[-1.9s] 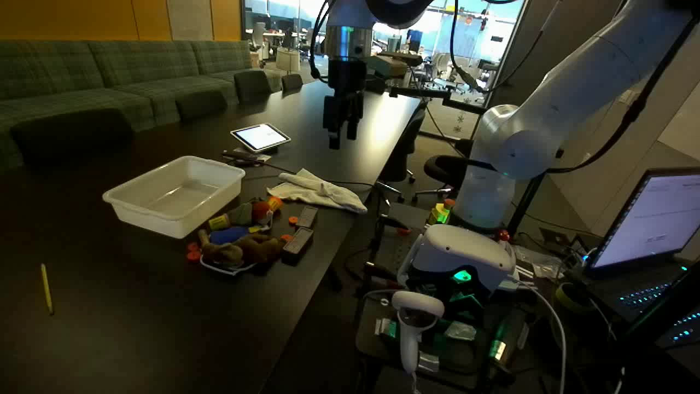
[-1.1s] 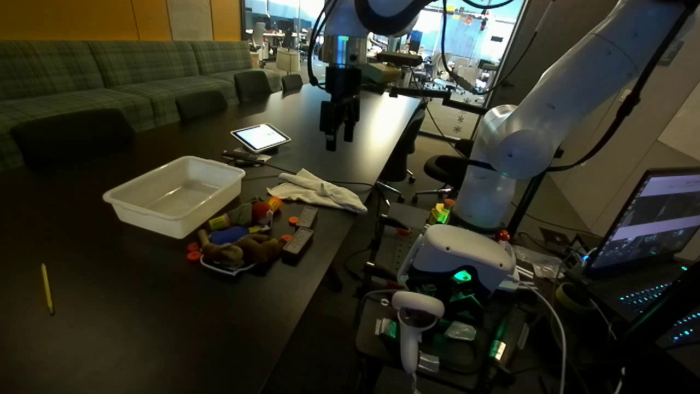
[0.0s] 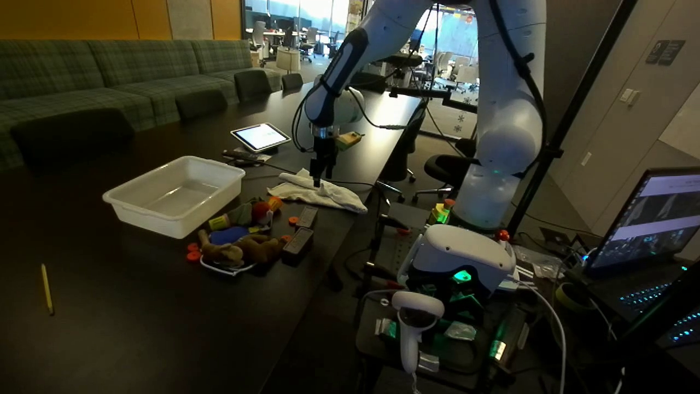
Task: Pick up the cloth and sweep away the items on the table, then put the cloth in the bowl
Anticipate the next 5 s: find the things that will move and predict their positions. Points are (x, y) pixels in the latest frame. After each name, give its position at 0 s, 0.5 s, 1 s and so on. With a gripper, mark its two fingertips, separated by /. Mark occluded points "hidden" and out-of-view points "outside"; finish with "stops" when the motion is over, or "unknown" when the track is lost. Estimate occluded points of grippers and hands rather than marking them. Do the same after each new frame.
white cloth: (316, 192) (316, 192) (316, 192) (315, 192) (318, 190) (322, 187) (326, 184) (348, 171) (349, 183) (344, 197) (344, 202)
gripper: (328, 178)/(318, 186) (327, 188)/(317, 196) (326, 195)/(316, 203) (324, 196)/(313, 204) (324, 198)/(318, 203) (327, 190)/(326, 191) (337, 163)/(337, 163) (353, 143)/(353, 143) (354, 158)/(354, 159) (349, 178)/(349, 178) (343, 190)/(343, 191)

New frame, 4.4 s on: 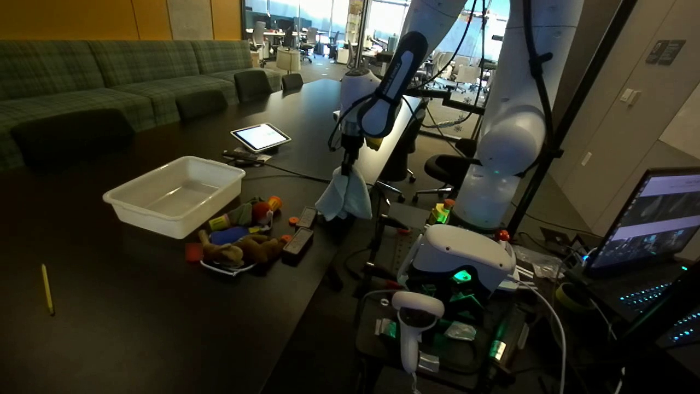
white cloth: (345, 196) (344, 201) (344, 205) (342, 212) (336, 225) (325, 243) (299, 278) (275, 310) (253, 299) (268, 246) (295, 189)
brown plush animal: (241, 251) (241, 251) (241, 251) (241, 251) (241, 251) (239, 251) (223, 260) (211, 268) stops
grey whiteboard eraser: (297, 245) (297, 245) (297, 245) (297, 246) (295, 251) (288, 262) (265, 294) (234, 335) (224, 349) stops
grey whiteboard eraser: (306, 219) (306, 219) (306, 219) (305, 220) (296, 224) (291, 227) (291, 227) (291, 227) (291, 227) hidden hidden
white rope: (225, 266) (225, 266) (225, 266) (225, 266) (225, 266) (224, 266) (204, 270) (193, 274) stops
gripper: (349, 173)/(348, 174) (346, 189)/(346, 189) (335, 196)/(335, 197) (336, 205)/(336, 205) (339, 211)/(339, 212) (326, 233)/(326, 233) (301, 264)/(300, 264) (266, 303)/(265, 303) (247, 276)/(246, 277) (271, 214)/(270, 214) (297, 152)/(296, 152)

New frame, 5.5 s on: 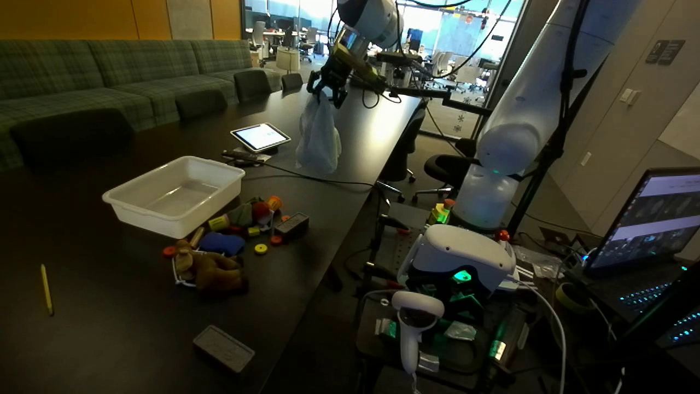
white cloth: (318, 138) (304, 182) (306, 202) (306, 204) (305, 207) (304, 209) stops
orange disc: (277, 240) (277, 240) (277, 240) (277, 240) (273, 242) (269, 244) (267, 246) stops
gripper: (317, 109)/(316, 109) (310, 156)/(309, 156) (312, 187)/(312, 187) (308, 195)/(308, 195) (307, 204)/(305, 204) (313, 206)/(300, 209) (318, 202)/(298, 206) (317, 203)/(296, 207) (311, 212)/(290, 216) (311, 210)/(290, 214) (313, 210)/(300, 213)

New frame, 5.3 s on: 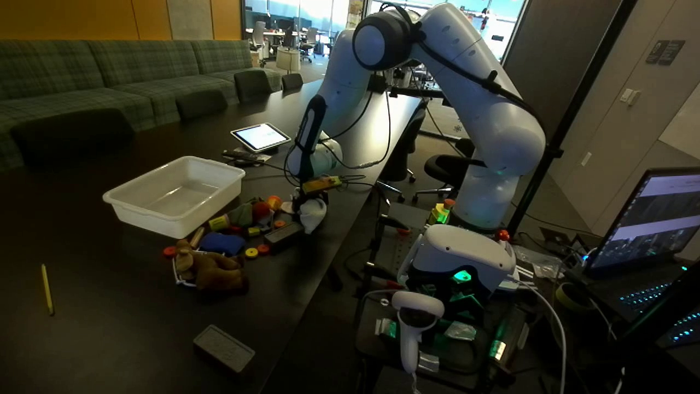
white cloth: (308, 213) (306, 225) (284, 245) (258, 287) (231, 317) (242, 283) (289, 230) (322, 194) (313, 184) (295, 190) (281, 198)
brown plush animal: (209, 269) (208, 270) (203, 273) (185, 284) (168, 296) stops
grey whiteboard eraser: (224, 349) (224, 349) (224, 349) (219, 359) (220, 383) stops
grey whiteboard eraser: (283, 235) (279, 239) (259, 260) (231, 317) (197, 360) stops
blue soft toy: (222, 244) (222, 244) (221, 244) (210, 254) hidden hidden (211, 260) stops
yellow disc: (252, 253) (250, 253) (242, 253) (216, 274) hidden hidden (209, 282) stops
orange disc: (262, 248) (258, 253) (238, 276) (218, 308) (195, 332) stops
orange disc: (279, 224) (279, 224) hidden hidden hidden hidden (234, 270) stops
gripper: (314, 214)/(308, 216) (315, 224)/(310, 226) (287, 245)/(282, 247) (255, 284)/(249, 288) (227, 312)/(221, 317) (233, 282)/(227, 285) (293, 238)/(289, 240) (327, 197)/(323, 199) (312, 186)/(308, 188) (296, 190)/(293, 193) (278, 195)/(274, 198)

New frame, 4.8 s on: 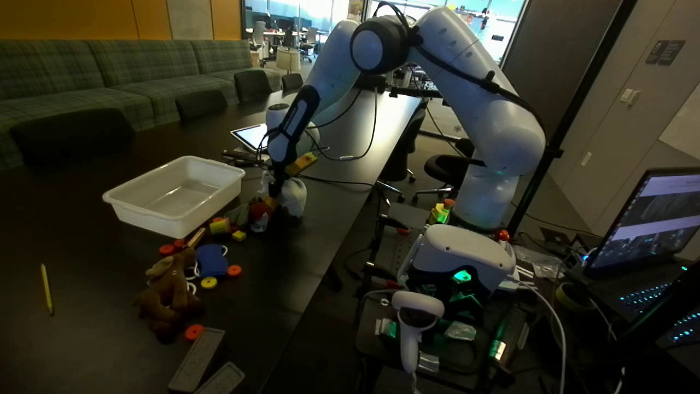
white cloth: (288, 195) (271, 202) (257, 215) (241, 235) (224, 263) (214, 275) (232, 246) (268, 198) (273, 195) (263, 200) (252, 210)
brown plush animal: (168, 296) (168, 296) (168, 296) (150, 308) (122, 330) (104, 345) stops
blue soft toy: (211, 260) (211, 260) (211, 261) (188, 274) (153, 293) (132, 303) stops
red and green plush vegetable: (250, 214) (250, 219) (239, 229) (216, 247) (185, 272) (165, 286) stops
yellow cup with orange lid: (269, 204) hidden hidden hidden hidden hidden (199, 292) (202, 292) stops
yellow cup with pink lid: (220, 227) (220, 227) (207, 231) (183, 241) (165, 248) stops
yellow disc: (209, 282) (209, 282) (209, 283) (203, 291) (192, 305) (185, 314) stops
orange disc: (234, 270) (234, 270) (234, 270) (232, 278) hidden hidden (219, 308) stops
white rope: (184, 279) (184, 279) (183, 281) (156, 288) (114, 305) (84, 322) (74, 327) stops
gripper: (286, 194)/(283, 196) (267, 201)/(264, 204) (253, 213)/(250, 215) (240, 226)/(236, 229) (223, 252)/(217, 256) (208, 269)/(201, 273) (227, 228)/(221, 231) (268, 186)/(264, 188) (275, 183)/(271, 185) (263, 189)/(259, 191) (248, 201)/(244, 203)

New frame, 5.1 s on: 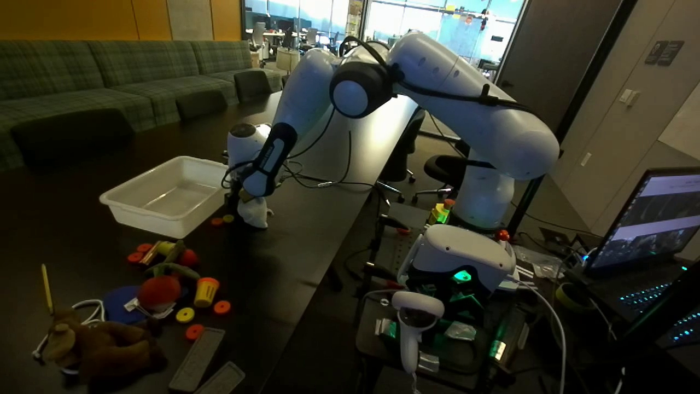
white cloth: (250, 211) (236, 225) (216, 245) (197, 268) (185, 257) (218, 217) (262, 198) (288, 216) (286, 252) (258, 287) (232, 299)
blue soft toy: (127, 305) (127, 305) (127, 305) (112, 309) (103, 313) stops
red and green plush vegetable: (163, 287) (163, 287) (163, 287) (153, 297) (150, 302) stops
yellow cup with pink lid: (164, 248) (164, 248) (164, 250) (141, 268) (135, 276) stops
white rope: (74, 327) (74, 327) (74, 327) (62, 336) (53, 342) stops
gripper: (246, 203)/(242, 205) (229, 220)/(224, 222) (205, 240)/(200, 243) (182, 267)/(176, 271) (166, 261)/(160, 265) (206, 205)/(200, 207) (257, 187)/(252, 189) (288, 208)/(284, 210) (280, 250)/(277, 253) (247, 287)/(242, 292) (212, 294)/(205, 300)

